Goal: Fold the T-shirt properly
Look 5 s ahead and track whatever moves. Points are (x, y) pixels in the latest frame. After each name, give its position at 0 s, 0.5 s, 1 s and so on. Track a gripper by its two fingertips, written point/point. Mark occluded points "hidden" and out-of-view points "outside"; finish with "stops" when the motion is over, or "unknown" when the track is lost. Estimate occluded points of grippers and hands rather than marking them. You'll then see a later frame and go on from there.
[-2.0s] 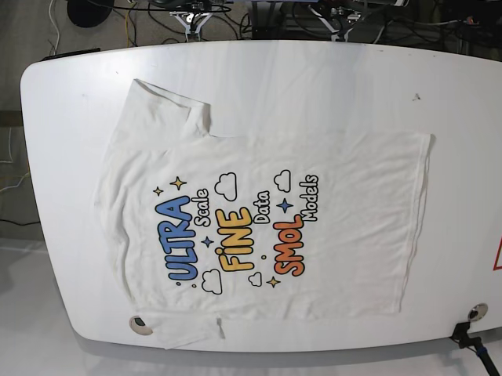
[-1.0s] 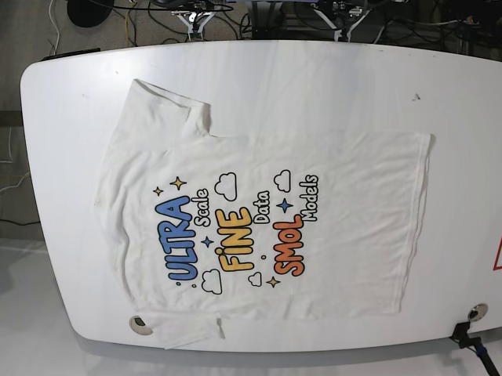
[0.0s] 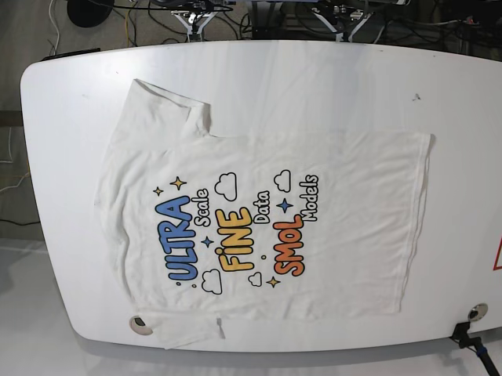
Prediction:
robot's left gripper: (337, 24)/(337, 24) (337, 24)/(337, 24) (337, 26)/(337, 26) (338, 27)/(337, 27) (338, 26)/(337, 26) (338, 25)/(337, 25) (341, 25)/(340, 25) (340, 28)/(340, 28) (341, 27)/(341, 27) (342, 30)/(342, 30) (343, 33)/(343, 33)

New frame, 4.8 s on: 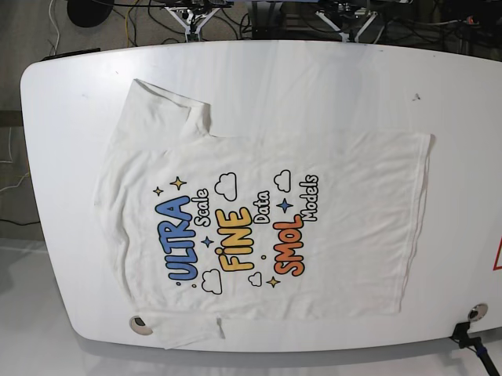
robot's left gripper: (342, 32)/(342, 32) (343, 32)/(342, 32) (348, 22)/(348, 22) (350, 22)/(350, 22) (352, 22)/(352, 22) (352, 18)/(352, 18) (369, 3)/(368, 3) outside outside (382, 23)/(381, 23) (391, 63)/(389, 62)
robot's right gripper: (201, 16)/(201, 16) (202, 17)/(201, 17) (195, 1)/(195, 1) (197, 8)/(196, 8) (197, 9)/(197, 9) (197, 6)/(197, 6) outside outside outside outside (159, 46)/(159, 46)

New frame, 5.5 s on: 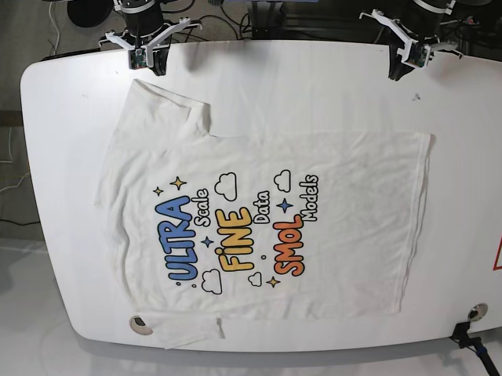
robot's left gripper: (396, 82)/(395, 81) (397, 99)/(395, 99) (407, 126)/(398, 124) (395, 132)/(385, 131) (397, 135)/(387, 134) (397, 135)/(387, 133) (397, 135)/(387, 133) (397, 140)/(388, 139) (399, 142)/(389, 140) (423, 147)/(413, 147) (405, 134)/(394, 133)
robot's right gripper: (160, 76)/(159, 76) (165, 93)/(163, 93) (118, 99)/(113, 98) (77, 95)/(73, 94) (95, 84)/(87, 83) (118, 119)/(111, 118) (123, 120)/(108, 115) (115, 128)/(108, 125) (123, 123)/(115, 120) (139, 118)/(138, 117) (139, 117)/(138, 117)

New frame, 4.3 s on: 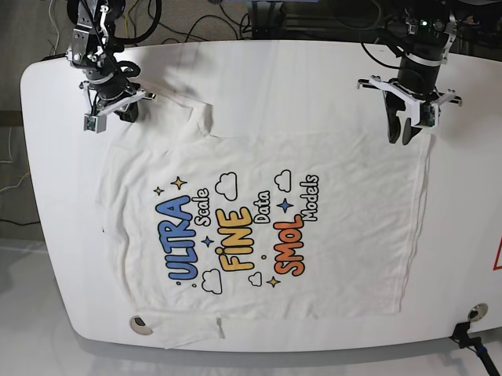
robot's left gripper: (406, 144)/(396, 143) (427, 136)/(417, 136) (391, 136)/(382, 135) (391, 141)/(382, 141) (410, 133)/(401, 132) (420, 140)/(411, 140) (436, 147)/(428, 149) (439, 145)/(432, 148) (433, 143)/(426, 147) (430, 136)/(423, 139) (436, 137)/(429, 140)
robot's right gripper: (134, 119)/(132, 119) (139, 117)/(138, 117) (139, 116)/(139, 116) (137, 113)/(137, 113) (136, 112)/(136, 112) (136, 112)/(135, 112) (135, 112)/(134, 112) (136, 112)/(135, 112) (136, 113)/(135, 112) (148, 122)/(147, 121) (145, 121)/(144, 120)

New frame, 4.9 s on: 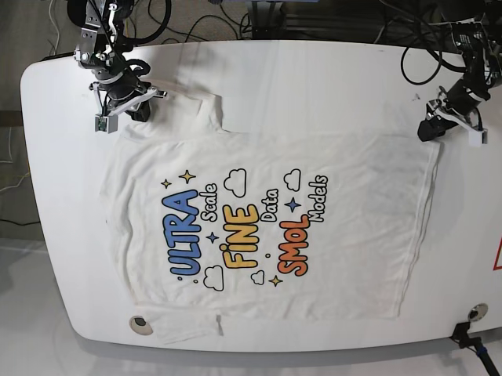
white printed T-shirt: (258, 220) (258, 220) (258, 220) (258, 220) (258, 220) (258, 220) (258, 211) (259, 201) (259, 190) (259, 183) (260, 182)
robot's left gripper: (434, 137)/(426, 140) (448, 140)/(430, 148) (447, 149)/(428, 156) (430, 156)/(412, 163) (423, 161)/(414, 164) (418, 162)/(418, 162) (417, 156)/(417, 156) (414, 136)/(414, 136) (412, 119)/(412, 119) (411, 104)/(411, 104) (411, 108)/(411, 108)
robot's right gripper: (145, 121)/(144, 120) (145, 121)/(144, 120) (145, 121)/(144, 121) (144, 121)/(143, 121) (144, 121)/(143, 121) (144, 121)/(143, 121) (144, 119)/(143, 119) (143, 100)/(143, 99) (144, 77)/(144, 76) (145, 65)/(144, 65) (153, 72)/(136, 70)

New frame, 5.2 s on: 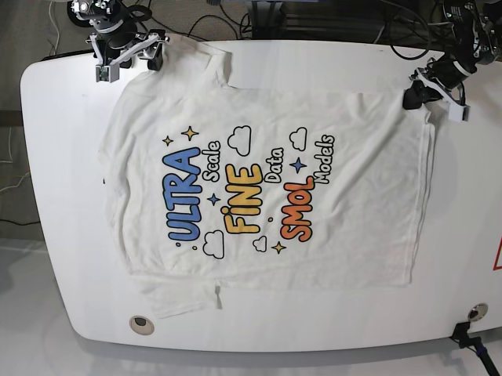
white printed T-shirt: (260, 182) (260, 182) (260, 182) (260, 182) (260, 182) (258, 178) (252, 161) (250, 168) (251, 190) (251, 198) (251, 201)
robot's left gripper: (411, 110)/(411, 110) (411, 110)/(411, 110) (411, 110)/(411, 110) (411, 110)/(411, 110) (411, 110)/(411, 110) (411, 112)/(411, 112) (409, 85)/(409, 85) (410, 123)/(410, 123) (412, 174)/(412, 174) (417, 194)/(417, 194) (413, 205)/(413, 205)
robot's right gripper: (156, 71)/(132, 68) (145, 78)/(123, 73) (149, 65)/(129, 60) (181, 66)/(160, 63) (171, 71)/(166, 70) (168, 76)/(167, 76) (155, 44)/(154, 44) (143, 79)/(142, 79) (132, 134)/(132, 134) (127, 164)/(126, 164) (128, 178)/(127, 177)

